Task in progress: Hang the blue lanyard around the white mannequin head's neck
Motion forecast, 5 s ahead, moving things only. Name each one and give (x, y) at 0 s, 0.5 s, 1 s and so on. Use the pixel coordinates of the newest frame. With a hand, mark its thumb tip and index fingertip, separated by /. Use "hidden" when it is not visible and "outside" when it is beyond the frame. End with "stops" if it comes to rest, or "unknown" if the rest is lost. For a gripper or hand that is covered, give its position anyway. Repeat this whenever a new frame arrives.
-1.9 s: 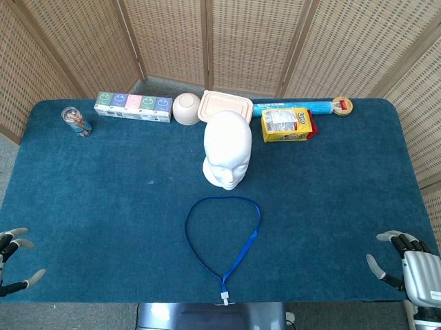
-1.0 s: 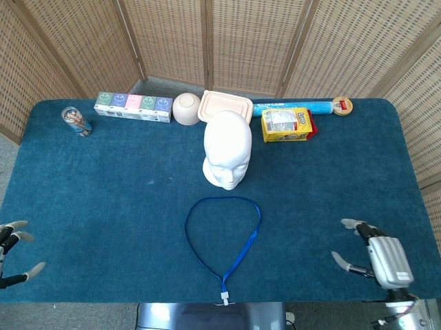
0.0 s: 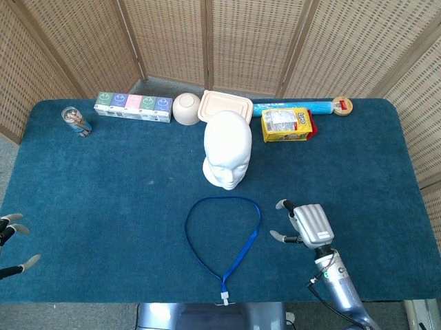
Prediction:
right robot hand: (271, 232)/(277, 207) (264, 227)/(272, 204) (256, 223)/(267, 203) (250, 222)/(261, 204) (249, 221)/(260, 204) (249, 219)/(259, 204) (254, 215)/(261, 205) (258, 213)/(261, 207) stops

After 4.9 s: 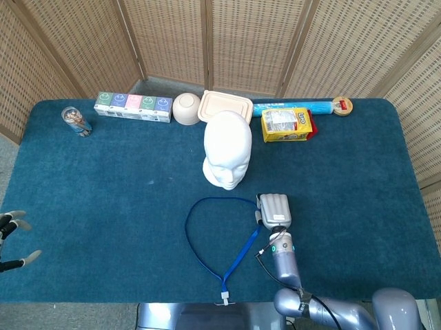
left robot hand: (40, 251)/(25, 213) (40, 252)/(25, 214) (41, 252)/(28, 213) (66, 234)/(58, 195) (98, 223)/(94, 193) (128, 215)/(129, 191) (152, 215)/(154, 193) (169, 216)/(170, 194) (181, 215)/(182, 193) (191, 218)/(192, 196) (192, 217)/(192, 197)

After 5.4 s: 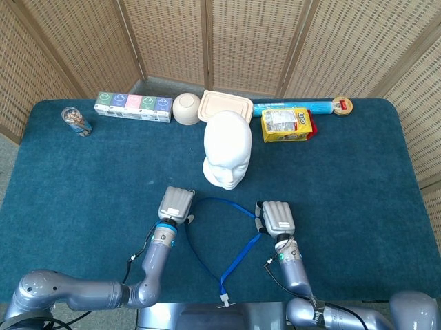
blue lanyard with badge: (225, 243) (225, 244) (225, 244) (225, 245) (223, 245) (221, 248) (218, 252) (217, 246) (218, 228) (218, 200) (220, 179)
left robot hand: (193, 216)/(193, 197) (192, 213)/(189, 203) (192, 212)/(189, 206) (192, 211)/(189, 206) (189, 208)/(187, 204) (185, 204)/(183, 200) (181, 201)/(179, 197) (183, 200)/(180, 194) (186, 189)/(182, 185) (183, 170)/(177, 166) (182, 147)/(175, 144)
right robot hand: (257, 219)/(258, 215) (258, 219)/(258, 216) (258, 220)/(258, 217) (259, 219)/(260, 216) (259, 219)/(260, 215) (259, 218)/(260, 214) (259, 216)/(259, 212) (254, 209)/(255, 205) (257, 194)/(257, 190) (258, 178)/(258, 174) (261, 149)/(261, 145)

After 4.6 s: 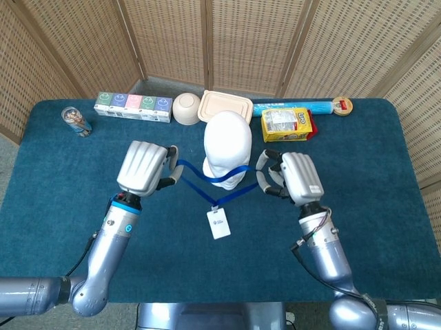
blue lanyard with badge: (218, 193) (221, 175) (228, 156) (232, 150) stops
left robot hand: (182, 166)/(175, 162) (182, 144)/(175, 140) (183, 126)/(176, 124) (183, 119)/(177, 117) (182, 119)/(175, 117) (181, 120)/(175, 118) (180, 122)/(173, 119) (181, 124)/(172, 121) (183, 126)/(172, 121) (181, 127)/(170, 117) (179, 129)/(168, 113)
right robot hand: (258, 173)/(258, 168) (263, 144)/(263, 140) (272, 120)/(272, 116) (279, 108)/(279, 104) (283, 107)/(283, 103) (285, 107)/(286, 103) (286, 108)/(287, 104) (287, 107)/(287, 103) (285, 106)/(286, 102) (286, 108)/(286, 102) (285, 110)/(287, 102)

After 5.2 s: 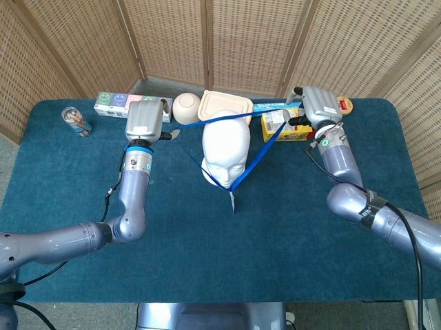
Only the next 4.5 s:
blue lanyard with badge: (232, 148) (234, 150) (239, 152) (231, 168) (229, 173) stops
left robot hand: (178, 130)/(167, 112) (181, 133)/(170, 113) (188, 134)/(171, 115) (192, 131)/(171, 116) (185, 131)/(165, 116) (162, 143)/(143, 125) (119, 178)/(102, 157) (77, 218)/(63, 195) (63, 247)/(48, 223) (50, 259)/(33, 235)
right robot hand: (285, 111)/(287, 102) (287, 112)/(294, 102) (292, 113)/(299, 101) (292, 114)/(299, 101) (293, 115)/(301, 101) (305, 120)/(314, 105) (329, 152)/(338, 141) (351, 189)/(360, 181) (367, 223)/(377, 217) (378, 236)/(388, 230)

